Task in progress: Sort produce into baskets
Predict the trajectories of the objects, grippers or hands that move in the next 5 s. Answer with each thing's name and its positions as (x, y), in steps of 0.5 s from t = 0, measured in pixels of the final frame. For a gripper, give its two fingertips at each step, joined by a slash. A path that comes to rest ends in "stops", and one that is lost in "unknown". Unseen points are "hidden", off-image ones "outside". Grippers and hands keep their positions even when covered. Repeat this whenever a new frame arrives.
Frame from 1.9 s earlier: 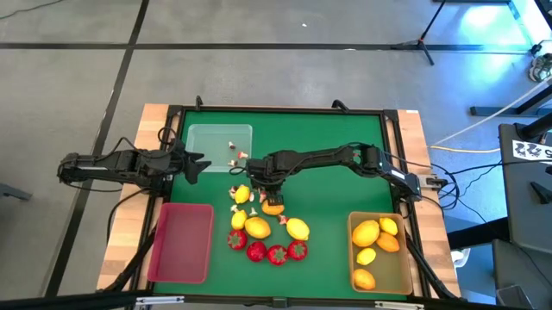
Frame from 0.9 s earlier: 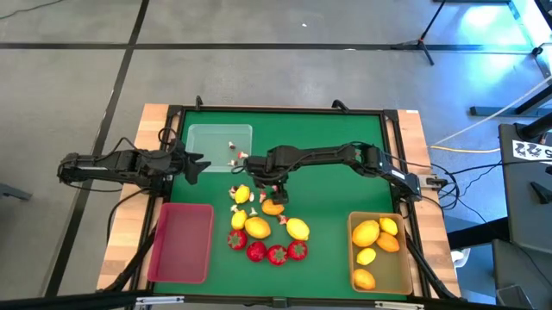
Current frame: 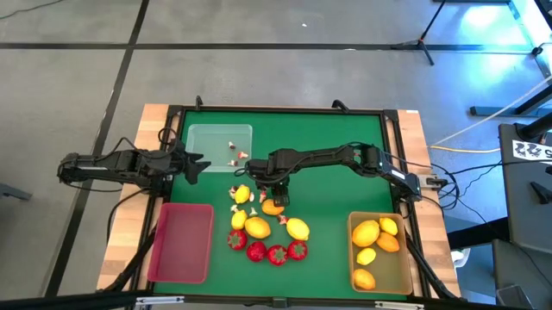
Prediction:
robot's right gripper: (278, 193)/(278, 187) (277, 189)/(277, 187) (259, 177)/(259, 175) (232, 155)/(232, 152) (235, 159)/(235, 144) (246, 198)/(242, 183) (263, 197)/(261, 184) (264, 203)/(262, 191) (263, 203)/(260, 190) (264, 203)/(262, 192) (264, 198)/(263, 197)

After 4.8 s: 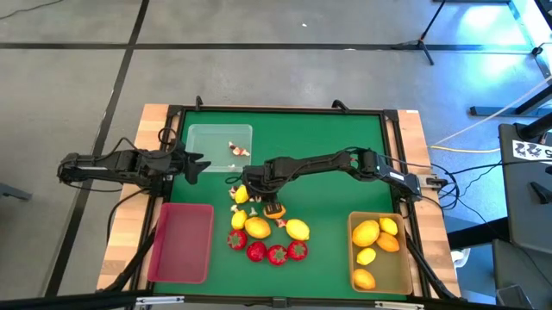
small pink-capped mushroom: (258, 199) (256, 195) hidden hidden hidden (234, 158) stops
small pink-capped mushroom: (233, 189) (233, 189) (233, 189) (232, 190) (232, 190) (225, 189) (211, 186) (210, 189) (214, 192) stops
small green-capped mushroom: (232, 195) (232, 195) (232, 195) (232, 195) (232, 195) (230, 195) (225, 196) stops
robot's right gripper: (264, 199)/(263, 196) (263, 195)/(263, 195) (239, 165)/(239, 164) (238, 160)/(238, 150) (237, 190)/(234, 178) (253, 210)/(248, 198) (251, 203)/(247, 191) (249, 204)/(246, 192) (249, 204)/(246, 193) (247, 196)/(247, 196) (249, 194)/(249, 194)

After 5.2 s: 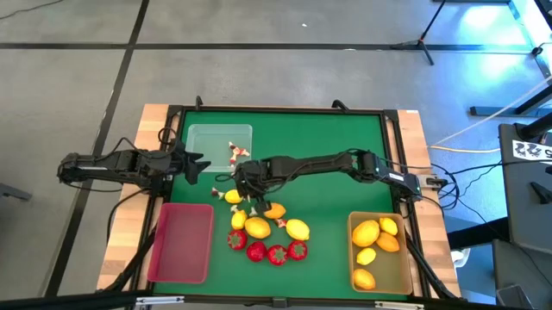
small dark-capped mushroom: (248, 199) (248, 199) (247, 197) (246, 197) (244, 197) (245, 198) (247, 198) (247, 199) (245, 192) (242, 174) hidden
robot's right gripper: (249, 192)/(249, 192) (252, 197)/(250, 185) (252, 194)/(250, 181) (249, 198)/(248, 184) (247, 199)/(247, 185) (250, 199)/(250, 186) (255, 199)/(254, 187) (255, 194)/(255, 193) (253, 186)/(253, 185) (245, 159)/(245, 158) (235, 150)/(236, 141)

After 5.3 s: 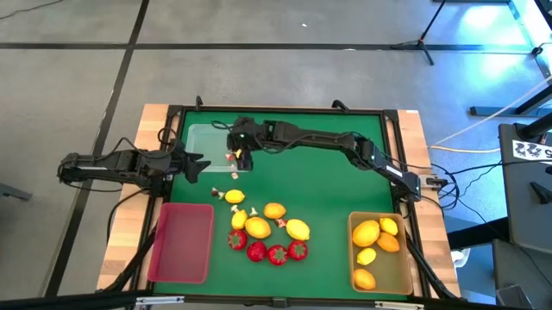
small pink-capped mushroom: (215, 192) hidden hidden hidden hidden hidden hidden hidden hidden hidden (241, 162)
robot's left gripper: (203, 156)/(210, 163) (203, 156)/(210, 163) (206, 162)/(212, 169) (211, 183)/(217, 191) (204, 183)/(212, 192) (210, 184)/(218, 194) (209, 186)/(217, 195) (213, 187)/(218, 193) (214, 188)/(217, 192) (225, 182)/(227, 185) (240, 157)/(240, 161)
robot's right gripper: (232, 156)/(233, 140) (229, 191)/(225, 177) (235, 199)/(232, 187) (275, 184)/(269, 171) (301, 167)/(298, 152) (301, 168)/(298, 153) (301, 168)/(298, 153) (301, 168)/(298, 153) (301, 169)/(298, 153) (314, 182)/(306, 167) (309, 186)/(301, 172)

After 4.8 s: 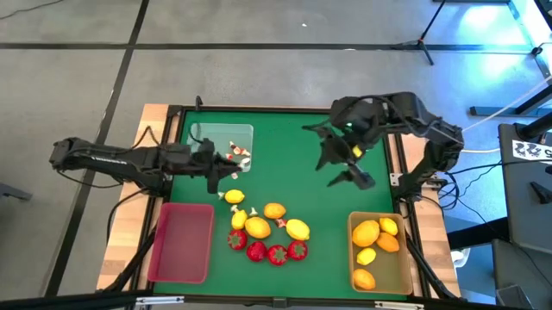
small pink-capped mushroom: (241, 166) (243, 156) (247, 155) (252, 156) stops
robot's left gripper: (240, 165)/(240, 168) (240, 153)/(240, 157) (245, 155)/(245, 158) stops
robot's right gripper: (327, 187)/(317, 172) (272, 162)/(272, 148) (262, 167)/(263, 153) (258, 170)/(259, 155) (252, 171)/(253, 152) (250, 169)/(250, 150) (248, 167)/(248, 149) (246, 164)/(246, 146) (247, 161)/(247, 150) stops

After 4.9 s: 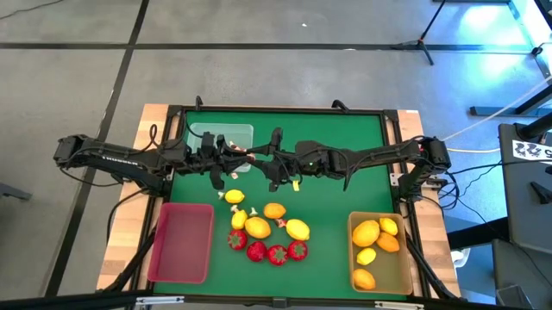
small pink-capped mushroom: (251, 156) (251, 156) (252, 151) (248, 148) (243, 146) (236, 147) hidden hidden (247, 149) stops
robot's left gripper: (250, 155)/(250, 158) (250, 155)/(250, 159) (248, 151)/(248, 162) (217, 129)/(221, 140) (219, 133)/(223, 144) (220, 134)/(224, 144) (220, 136)/(224, 146) (220, 137)/(224, 146) (229, 150)/(235, 159) (223, 167)/(229, 178) (221, 169)/(227, 178)
robot's right gripper: (247, 159)/(247, 149) (247, 157)/(247, 152) (249, 152)/(250, 146) (245, 149)/(246, 144) (238, 135)/(240, 130) (233, 143)/(238, 129) (233, 144)/(238, 130) (232, 146)/(237, 132) (237, 177)/(236, 161) (263, 191)/(260, 176) (260, 190)/(257, 175)

